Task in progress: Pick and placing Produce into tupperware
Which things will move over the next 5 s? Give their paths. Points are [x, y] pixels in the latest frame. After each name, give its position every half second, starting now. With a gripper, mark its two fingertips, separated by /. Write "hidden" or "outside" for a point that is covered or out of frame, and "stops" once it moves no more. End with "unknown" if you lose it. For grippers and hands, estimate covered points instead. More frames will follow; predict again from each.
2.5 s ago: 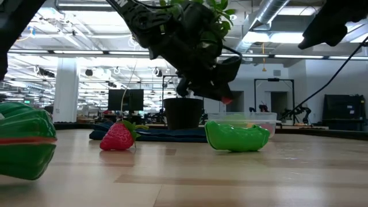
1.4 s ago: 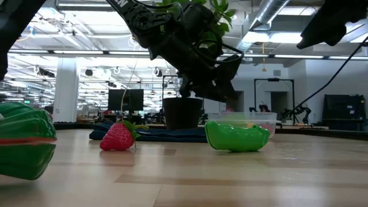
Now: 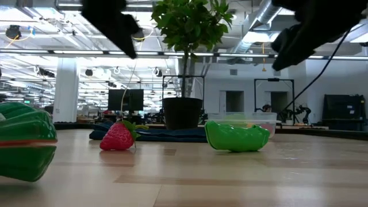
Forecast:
green toy pea pod: [237, 137] [237, 137] [237, 137] [237, 137] [240, 137] [241, 137] [238, 137] [237, 137] [237, 137] [240, 120] [250, 91]
robot's left gripper: [136, 58]/[129, 52] [89, 40]/[84, 30] [77, 45]/[71, 36] [79, 45]/[74, 37] stops
robot's right gripper: [287, 59]/[276, 69] [258, 56]/[245, 71] [249, 100]/[233, 112] [254, 115]/[237, 125] [249, 130]/[231, 136] [245, 139]/[231, 145] [242, 141]/[233, 145] [242, 141]/[235, 146] [243, 141]/[235, 146] [244, 128]/[236, 135] [246, 79]/[240, 89]

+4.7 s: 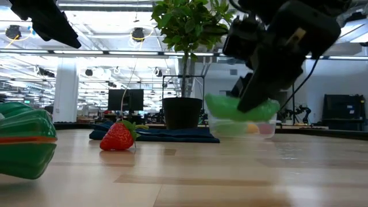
green toy pea pod: [241, 108] [256, 79] [266, 68] [259, 93] [255, 119] [247, 126] stops
robot's left gripper: [80, 46]/[76, 39] [81, 46]/[77, 38] [86, 44]/[83, 38] [87, 43]/[85, 36] [88, 42]/[86, 36] [89, 42]/[87, 36] [92, 40]/[91, 35] [95, 48]/[88, 40] [107, 81]/[94, 68] [119, 105]/[108, 97] [126, 113]/[117, 103]
robot's right gripper: [242, 110]/[235, 118] [254, 66]/[249, 75] [264, 71]/[262, 75] [256, 96]/[256, 96] [254, 105]/[255, 104] [256, 101]/[257, 102] [281, 64]/[279, 70] [313, 36]/[307, 47] [328, 29]/[320, 41] [347, 26]/[336, 39] [360, 29]/[347, 42]

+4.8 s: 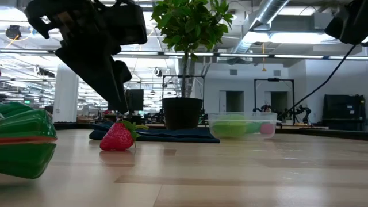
red toy strawberry: [119, 136] [119, 136] [119, 136] [120, 136] [122, 135] [141, 125] [185, 92] [219, 63] [230, 60] [248, 81] [258, 96]
robot's left gripper: [126, 112]/[118, 105] [123, 123]/[110, 111] [127, 140]/[116, 133] [131, 143]/[122, 138] [131, 142]/[125, 139] [139, 138]/[134, 134] [195, 97]/[197, 87] [221, 64]/[225, 54] [230, 61]/[237, 54] [262, 80]/[273, 76] [256, 100]/[266, 96]
robot's right gripper: [357, 28]/[345, 41] [360, 30]/[347, 43] [361, 33]/[348, 45] [356, 34]/[344, 45] [356, 34]/[344, 45] [356, 34]/[344, 45] [363, 32]/[350, 44] [358, 34]/[345, 45] [345, 36]/[335, 45] [345, 37]/[335, 46] [345, 39]/[336, 48]

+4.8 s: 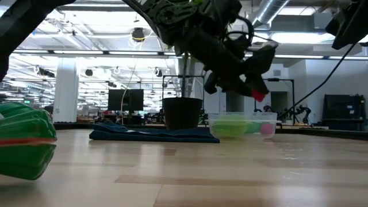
red toy strawberry: [258, 94] [257, 100] [255, 128] stops
robot's left gripper: [257, 93]/[267, 91] [255, 101]/[266, 98] [256, 101]/[269, 97] [254, 69]/[258, 54] [166, 45]/[157, 29] [113, 58]/[101, 45] [82, 64]/[71, 53] [81, 67]/[73, 56] [83, 68]/[77, 57] [84, 68]/[79, 58] [85, 68]/[80, 58]
robot's right gripper: [345, 39]/[336, 47] [342, 39]/[333, 48] [341, 39]/[333, 48] [354, 37]/[342, 46] [346, 4]/[333, 20] outside outside outside outside outside outside

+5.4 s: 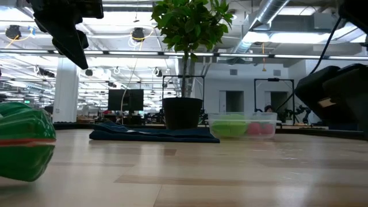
toy corn with green husk: hidden hidden [367, 147] [367, 147] [359, 142] [342, 125] [291, 65] [275, 49] [267, 49] [259, 73] [251, 98]
robot's left gripper: [87, 68]/[82, 59] [89, 68]/[85, 59] [90, 68]/[86, 60] [91, 68]/[87, 60] [91, 68]/[87, 60] [92, 68]/[88, 61] [93, 68]/[89, 61] [95, 67]/[91, 61] [101, 65]/[98, 59] [112, 58]/[113, 52] [116, 55]/[119, 49]
robot's right gripper: outside outside outside outside outside outside/[338, 142] [306, 60]/[284, 81] [277, 29]/[269, 47] [273, 49]/[270, 58] [260, 67]/[262, 70] [255, 100]/[258, 98]

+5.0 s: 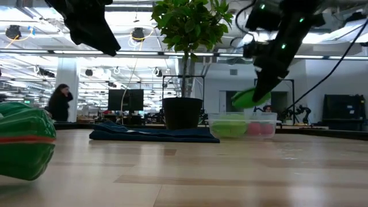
toy corn with green husk: [251, 98] [252, 108] [251, 110] [251, 112] [252, 114] [255, 116] stops
robot's left gripper: [116, 55]/[119, 49] [116, 55]/[120, 49] [116, 55]/[120, 49] [117, 54]/[120, 49] [117, 54]/[120, 49] [117, 54]/[120, 49] [104, 56]/[100, 45] [65, 43]/[52, 18] [25, 51]/[27, 19] outside outside/[1, 54]
robot's right gripper: [255, 100]/[258, 98] [254, 110]/[258, 107] [251, 109]/[255, 108] [252, 110]/[255, 108] [252, 110]/[255, 109] [255, 96]/[260, 98] [281, 63]/[283, 72] [301, 37]/[296, 55] [315, 40]/[304, 58] [322, 44]/[305, 59] [322, 45]/[305, 59]

